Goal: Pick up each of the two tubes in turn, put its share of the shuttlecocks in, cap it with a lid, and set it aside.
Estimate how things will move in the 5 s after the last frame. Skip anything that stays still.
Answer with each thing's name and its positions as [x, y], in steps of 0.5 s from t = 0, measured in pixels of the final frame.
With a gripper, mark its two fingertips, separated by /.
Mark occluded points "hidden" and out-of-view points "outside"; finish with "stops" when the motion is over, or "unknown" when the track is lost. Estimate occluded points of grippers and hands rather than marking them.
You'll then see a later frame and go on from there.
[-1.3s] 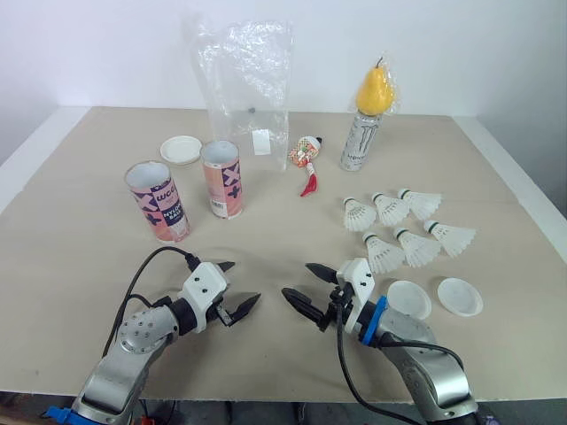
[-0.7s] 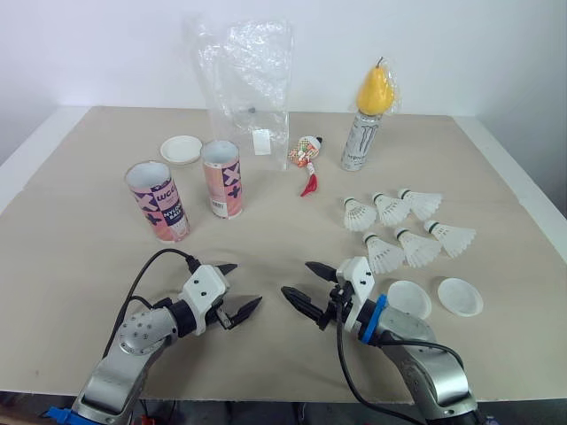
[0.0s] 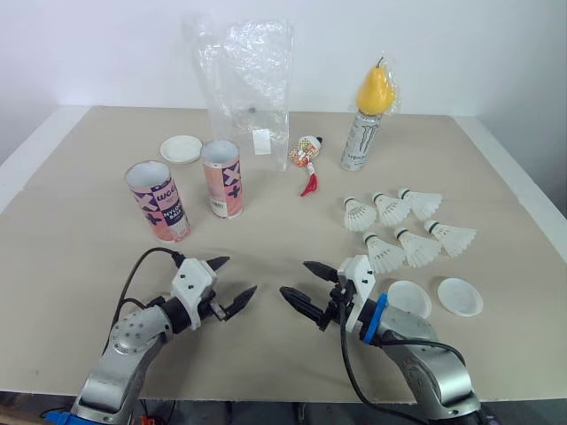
pink shuttlecock tube with dark lettering: [159, 203] [158, 202] [157, 201] [157, 199] [160, 194] [162, 187] [158, 185] [179, 204] [259, 238] [285, 247] [291, 248]
left gripper: [230, 258]/[258, 285] [197, 246]/[230, 264] [165, 235]/[202, 243] [140, 223]/[182, 224] [149, 211]/[192, 214] [154, 203]/[194, 207] [152, 200]/[188, 206] [169, 213]/[201, 228] [244, 246]/[257, 269] [267, 257]/[275, 282] [273, 258]/[280, 284]
right gripper: [279, 289]/[302, 262] [281, 271]/[296, 241] [283, 254]/[291, 220] [284, 240]/[286, 203] [282, 239]/[285, 202] [282, 239]/[285, 201] [283, 241]/[285, 202] [295, 254]/[313, 217] [345, 261]/[382, 248] [353, 259]/[393, 255] [348, 254]/[389, 254]

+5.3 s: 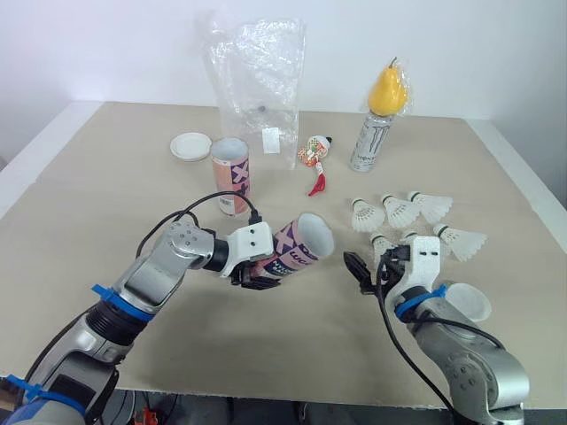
pink shuttlecock tube with dark lettering: [292, 248] [292, 247] [292, 246] [292, 246] [292, 241] [294, 238] [296, 238] [293, 239] [286, 238] stops
white shuttlecock: [389, 254] [389, 254] [389, 254] [390, 252] [380, 214] [354, 200] [323, 216] hidden hidden hidden hidden
right gripper: [345, 252]/[387, 251] [355, 250]/[389, 250] [366, 248]/[392, 248] [382, 250]/[391, 249] [371, 225]/[379, 221] [351, 218]/[356, 205] [332, 232]/[331, 207] [340, 191]/[367, 159] [340, 204]/[380, 194] [330, 216]/[371, 213] [323, 212]/[364, 212]

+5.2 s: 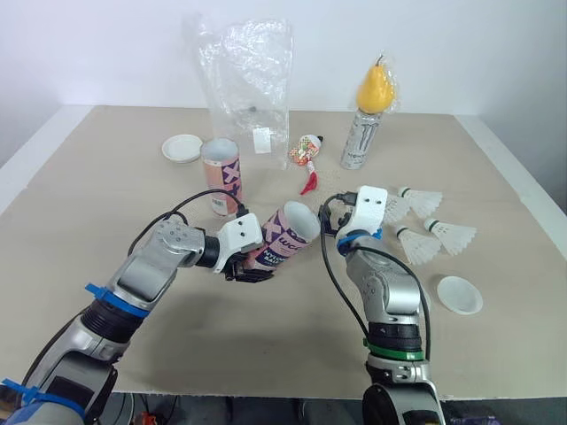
white shuttlecock: [359, 213] [359, 213] [358, 209] [342, 195] [327, 192] [311, 208] [302, 217] hidden hidden hidden hidden
right gripper: [321, 207]/[361, 209] [338, 206]/[362, 209] [349, 206]/[357, 207] [335, 207]/[342, 202] [327, 210]/[332, 192] [326, 216]/[331, 174] [357, 225]/[381, 189] [399, 239]/[450, 237] [393, 247]/[440, 251] [394, 246]/[438, 251] [391, 243]/[433, 248]

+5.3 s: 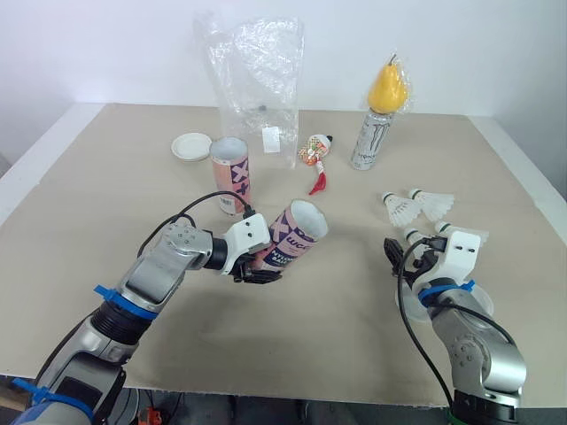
white shuttlecock: [428, 248] [427, 244] [414, 217] [353, 174] [326, 204] [309, 218] [308, 223] [304, 228] hidden hidden hidden
right gripper: [386, 239]/[428, 243] [406, 237]/[425, 241] [393, 216]/[402, 214] [337, 193]/[343, 185] [317, 224]/[322, 213] [332, 220]/[328, 167] [326, 214]/[324, 197] [303, 234]/[301, 228] [287, 246]/[285, 241] [282, 248]/[280, 243] [286, 241]/[284, 236]

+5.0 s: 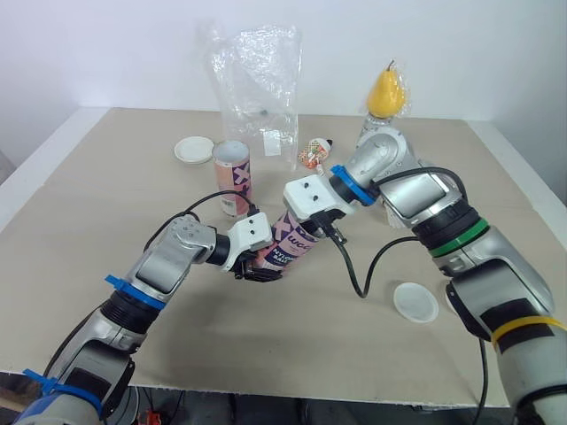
pink shuttlecock tube with dark lettering: [291, 236] [295, 236] [296, 237] [294, 237] [302, 258] [312, 267] [316, 267] [317, 266] [318, 264] [319, 263] [321, 261]
white shuttlecock: hidden hidden [302, 230] [297, 225] [305, 248] [315, 255] [319, 254] [321, 253] [321, 252] [322, 251] hidden
round white plastic lid: [415, 303] [422, 306] [426, 308] [431, 311] [428, 308] [426, 307] [426, 306] [425, 307] [403, 273] [358, 236] [334, 239]
clear plastic bag: [257, 97] [263, 94] [267, 93] [271, 91] [267, 93] [265, 94] stops
left gripper: [275, 251]/[283, 276] [279, 251]/[287, 277] [282, 252]/[291, 278] [290, 249]/[301, 274] [307, 268]/[315, 294] [318, 279]/[326, 306] [321, 279]/[327, 306] [322, 278]/[328, 305] stops
right gripper: [286, 241]/[284, 236] [294, 238]/[291, 232] [313, 231]/[310, 226] [367, 215]/[366, 211] [402, 279]/[405, 270] [418, 293]/[429, 263] [419, 294]/[426, 273] [419, 294]/[421, 284] [394, 256]/[396, 249] [345, 216]/[347, 208] [319, 221]/[321, 213]

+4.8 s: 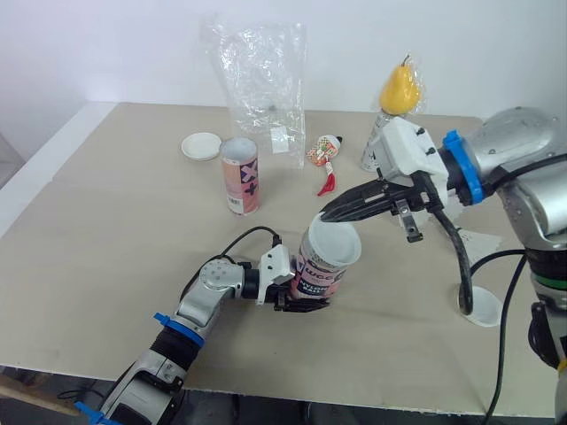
round white plastic lid: [335, 239] [333, 240] [332, 242] [331, 242] [329, 241] [327, 240] [325, 241] [324, 241] [328, 240] [330, 239] [322, 237]
clear plastic bag: [263, 96] [260, 97] [257, 98] [253, 99] [247, 101] [234, 110] [216, 122] [201, 132] stops
left gripper: [324, 276]/[330, 304] [324, 276]/[330, 303] [324, 275]/[330, 303] [324, 275]/[330, 302] [324, 274]/[330, 301] [323, 274]/[329, 301] [321, 273]/[327, 300] [320, 273]/[326, 299] [320, 273]/[326, 299] [320, 272]/[325, 299] [316, 269]/[323, 295]
right gripper: [320, 220]/[322, 212] [318, 223]/[319, 215] [317, 227]/[318, 220] [322, 236]/[314, 212] [328, 214]/[322, 185] [325, 207]/[324, 187] [315, 227]/[315, 215] [309, 243]/[309, 237] [315, 242]/[315, 237] [326, 240]/[327, 234] [352, 233]/[358, 221]

